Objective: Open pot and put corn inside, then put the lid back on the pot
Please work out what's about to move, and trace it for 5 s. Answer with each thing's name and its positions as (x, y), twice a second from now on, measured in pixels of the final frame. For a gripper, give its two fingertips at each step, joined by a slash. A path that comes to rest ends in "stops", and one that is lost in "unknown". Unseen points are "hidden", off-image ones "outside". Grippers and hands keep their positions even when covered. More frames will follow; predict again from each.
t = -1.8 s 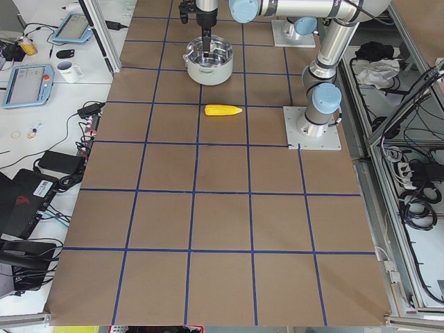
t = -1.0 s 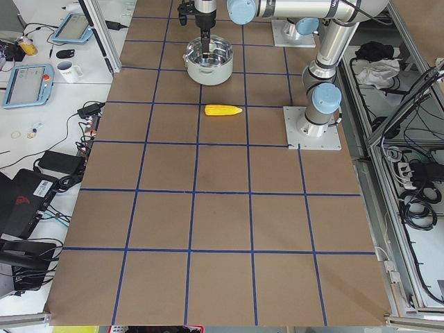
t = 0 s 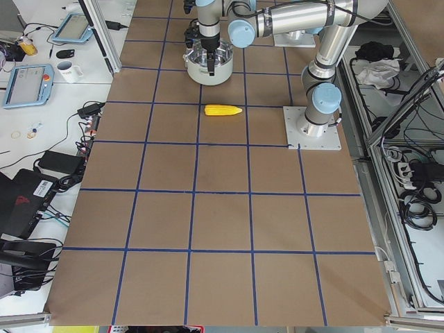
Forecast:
yellow corn cob: (222, 110) (222, 110) (222, 110) (222, 110) (222, 110) (223, 110) (223, 110) (218, 91) (213, 70) (211, 56) (210, 46)
glass pot lid: (210, 51) (210, 51) (210, 51) (210, 51) (212, 37) (215, 13) (217, 0) hidden hidden hidden hidden
robot's left gripper: (212, 76)/(213, 62) (214, 90)/(213, 76) (217, 103)/(216, 89) (218, 111)/(217, 97) (218, 114)/(217, 101) (219, 113)/(218, 105) (219, 112)/(219, 107) (215, 103)/(215, 98) (208, 74)/(208, 69) (208, 57)/(208, 53) (206, 47)/(206, 43)
robot's right gripper: (205, 42)/(208, 32) (207, 48)/(209, 38) (208, 48)/(210, 41) (208, 47)/(210, 42) (206, 32)/(207, 26) outside outside outside stops

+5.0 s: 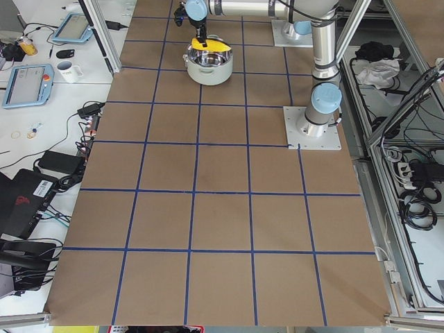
yellow corn cob: (210, 46) (209, 47) (209, 48) (208, 50) (209, 53) (209, 56) (209, 61) stops
robot's left gripper: (206, 48)/(206, 44) (202, 47)/(202, 43) (203, 51)/(203, 47) (205, 52)/(205, 49) (206, 55)/(206, 51) (204, 56)/(204, 46) (201, 51)/(201, 39) (194, 50)/(196, 37) (193, 47)/(196, 32) (193, 41)/(197, 27) (194, 42)/(198, 28)
robot's right gripper: outside outside outside outside outside outside outside outside (216, 2)/outside (212, 28)/(213, 22) (213, 41)/(214, 36)

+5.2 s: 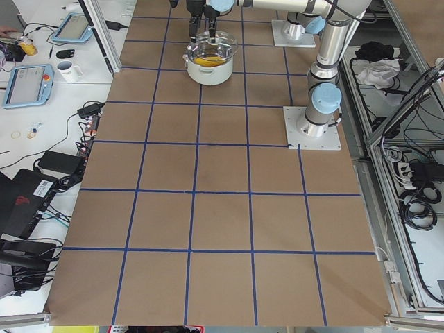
robot's left gripper: (194, 43)/(198, 29) (193, 44)/(197, 30) (192, 51)/(194, 37) (194, 55)/(196, 41) stops
robot's right gripper: (213, 42)/(214, 37) (212, 44)/(212, 39) (211, 46)/(212, 40) (210, 47)/(211, 42) (209, 48)/(210, 42) (208, 47)/(209, 42) (208, 48)/(209, 42) (208, 48)/(209, 42) (208, 49)/(209, 41) (207, 42)/(209, 32) (212, 12)/(214, 3)

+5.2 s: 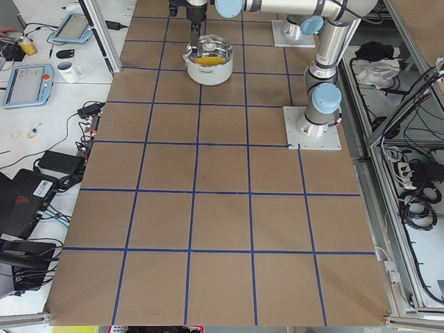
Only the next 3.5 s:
robot's right gripper: (210, 0)/outside outside outside outside stops

